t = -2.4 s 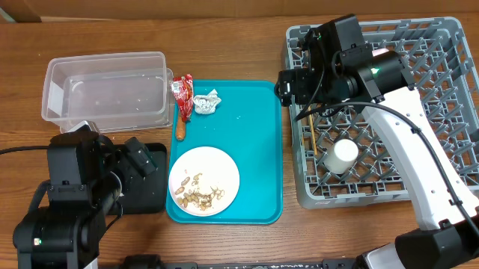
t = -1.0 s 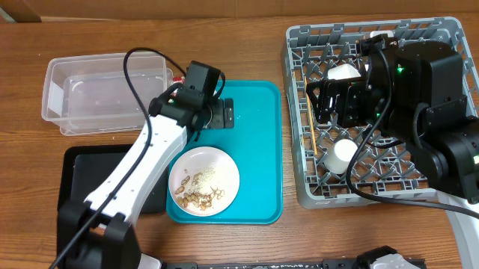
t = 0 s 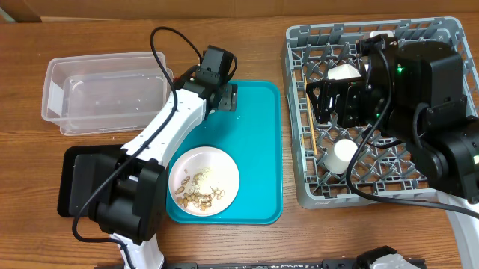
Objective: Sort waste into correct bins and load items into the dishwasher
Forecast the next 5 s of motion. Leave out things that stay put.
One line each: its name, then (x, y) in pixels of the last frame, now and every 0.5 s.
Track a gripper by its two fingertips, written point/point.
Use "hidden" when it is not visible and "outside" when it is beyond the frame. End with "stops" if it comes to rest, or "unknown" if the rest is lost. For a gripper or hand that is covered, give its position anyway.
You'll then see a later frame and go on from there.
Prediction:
red wrapper: hidden (183, 96) (183, 96) (183, 96) (183, 96) (183, 96) (183, 97) (179, 101) (151, 117) (125, 134) (130, 167)
robot's left gripper: (198, 94)/(227, 96) (204, 102)/(220, 104) (202, 72)/(203, 72) (134, 75)/(157, 72) (193, 81)/(211, 82) (185, 96)/(201, 97) (184, 92)/(189, 92) (198, 98)/(198, 98) (129, 66)/(130, 66) (118, 95)/(145, 87) (143, 112)/(171, 107)

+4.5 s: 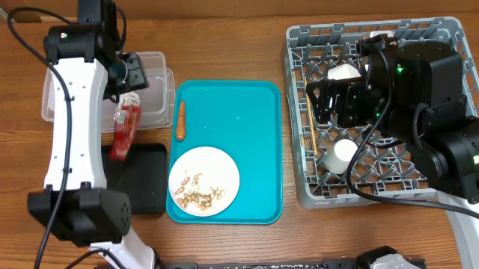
red wrapper: (125, 132) (130, 167) (129, 167) (129, 167) (128, 167) (128, 167) (130, 174) (132, 148) (132, 96) (139, 85) (143, 87)
robot's left gripper: (117, 93)/(144, 85) (145, 111)/(171, 108) (113, 138)/(142, 129) (96, 202)/(133, 178) (101, 192)/(128, 170) (105, 195)/(127, 178) (118, 192)/(119, 192) (85, 139)/(85, 139) (84, 106)/(109, 90) (145, 94)/(168, 88) (182, 123)/(202, 122)

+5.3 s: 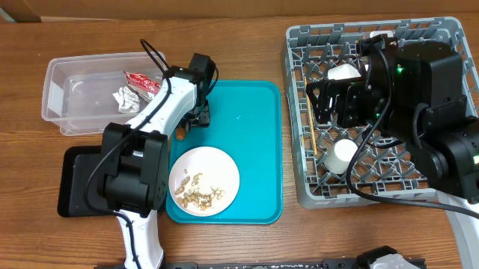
orange carrot: (180, 121) (188, 120) (194, 122) (164, 121) (121, 137) (109, 178) (127, 178) stops
white plate: (204, 181) (204, 181) (204, 181) (204, 181) (204, 181) (204, 181) (204, 181) (204, 181) (203, 179) (203, 173) (203, 168)
peanut shells and rice: (198, 192) (198, 192) (198, 192) (198, 192) (198, 192) (198, 192) (198, 192) (198, 192) (198, 190) (198, 184) (198, 179)
robot's left gripper: (177, 125)/(196, 124) (182, 129)/(197, 127) (194, 129)/(200, 129) (184, 116)/(192, 115) (115, 142)/(123, 138) (113, 186)/(119, 177) (125, 161)/(139, 146) (206, 147)/(229, 150) (236, 172)/(250, 179) (233, 182)/(241, 186) (235, 179)/(235, 179)

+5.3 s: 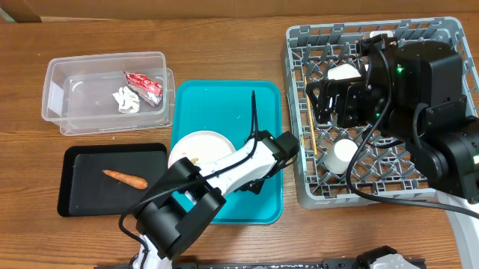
white plate: (203, 164) (174, 165) (148, 165) (133, 163) (125, 167) (101, 164) (144, 123) (218, 59) (285, 66) (297, 81) (309, 96)
peanut shells and rice: (198, 176) (172, 179) (148, 182) (133, 188) (129, 194) stops
robot's left gripper: (230, 181)/(230, 181) (222, 173)/(222, 173) (173, 145)/(173, 145) (146, 139)/(146, 139) (122, 156)/(122, 156) (101, 161)/(101, 161) (144, 132)/(144, 132) (225, 68)/(225, 68) (291, 77)/(291, 77) (295, 87)/(301, 85) (270, 90)/(287, 78)

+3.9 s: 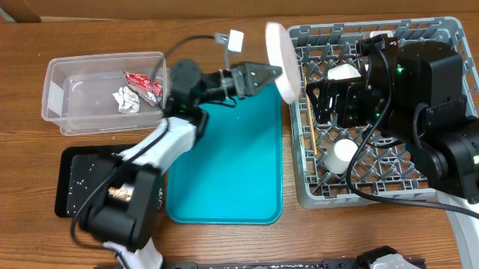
white plate: (283, 63) (295, 78) (307, 93) (314, 102) stops
robot's left gripper: (284, 72)/(284, 72) (297, 88)/(300, 87) (283, 85)/(296, 76) (192, 101)/(229, 97) (138, 133)/(186, 136) (124, 119)/(175, 129) (116, 149)/(164, 151) (138, 165)/(179, 169) stops
robot's right gripper: (307, 89)/(351, 82) (307, 89)/(352, 82) (307, 89)/(352, 82) (307, 89)/(352, 82) (307, 89)/(352, 82) (307, 89)/(351, 82) (307, 89)/(351, 82) (307, 89)/(352, 82) (307, 89)/(351, 82) (307, 89)/(352, 82) (325, 79)/(376, 64)

